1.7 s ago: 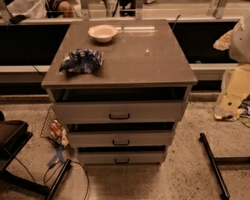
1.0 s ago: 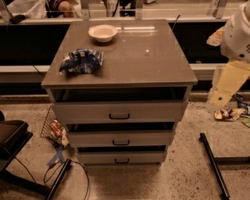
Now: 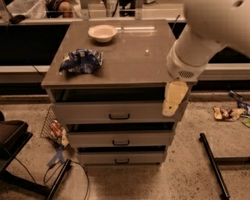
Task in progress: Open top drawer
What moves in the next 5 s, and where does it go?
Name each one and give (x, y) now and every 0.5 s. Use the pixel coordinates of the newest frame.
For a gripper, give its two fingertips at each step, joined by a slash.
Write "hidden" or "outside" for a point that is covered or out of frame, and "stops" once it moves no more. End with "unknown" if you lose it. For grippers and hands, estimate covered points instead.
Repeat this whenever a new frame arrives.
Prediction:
robot gripper with yellow fingers: (168, 115)/(170, 66) (162, 130)/(164, 84) (156, 146)/(158, 101) (146, 145)/(149, 101) (137, 148)/(138, 105) (129, 151)/(130, 108) (124, 153)/(125, 110) (120, 154)/(120, 113) (116, 147)/(116, 120) (115, 138)/(115, 129) (114, 135)/(115, 132)

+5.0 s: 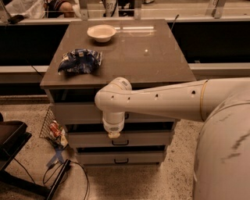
robot gripper with yellow fingers: (114, 135)/(115, 132) (114, 135)/(115, 132) (114, 135)/(115, 132) (114, 135)/(115, 132) (114, 135)/(115, 132) (114, 135)/(115, 132) (114, 141)/(115, 127) (115, 152)/(115, 119) (115, 158)/(115, 115) (115, 156)/(115, 116) (114, 149)/(115, 118)

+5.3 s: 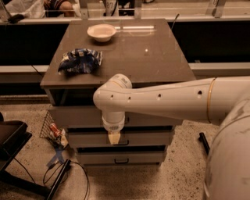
gray top drawer with black handle: (119, 110) (119, 114) (119, 115) stops
robot gripper with yellow fingers: (114, 144)/(115, 120) (113, 135)/(114, 131) (114, 137)/(114, 133) (115, 135)/(115, 131) (118, 131)/(118, 128) (128, 118)/(128, 115) (136, 107)/(136, 104) (138, 105)/(138, 102) (141, 103)/(141, 100) (147, 108)/(147, 105) (150, 113)/(149, 110)

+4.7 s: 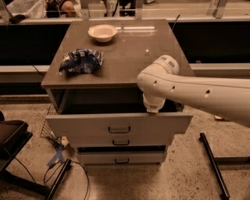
gray top drawer with black handle: (119, 115) (119, 118) (119, 120) (119, 122) (119, 123) (119, 124) (119, 126) (119, 128) (119, 129) (119, 129) (119, 134)
robot gripper with yellow fingers: (148, 110)/(148, 107) (150, 115)/(150, 111) (152, 119)/(151, 114) (155, 124)/(153, 116) (154, 125)/(153, 117) (155, 129)/(154, 123) (156, 133)/(155, 128) (156, 136)/(155, 130) (156, 137)/(155, 130) (156, 139)/(155, 128) (155, 147)/(154, 117)

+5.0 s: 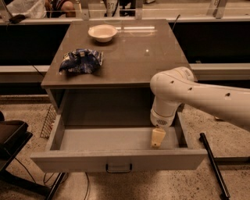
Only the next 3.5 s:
gray top drawer with black handle: (119, 134) (119, 137) (119, 137) (119, 137) (119, 142) (119, 146) stops
robot gripper with yellow fingers: (155, 147)/(154, 117) (155, 150)/(154, 113) (155, 146)/(155, 119) (157, 145)/(156, 133) (158, 154)/(157, 149) (159, 165)/(159, 161) (160, 170)/(160, 166) (161, 171)/(161, 167)

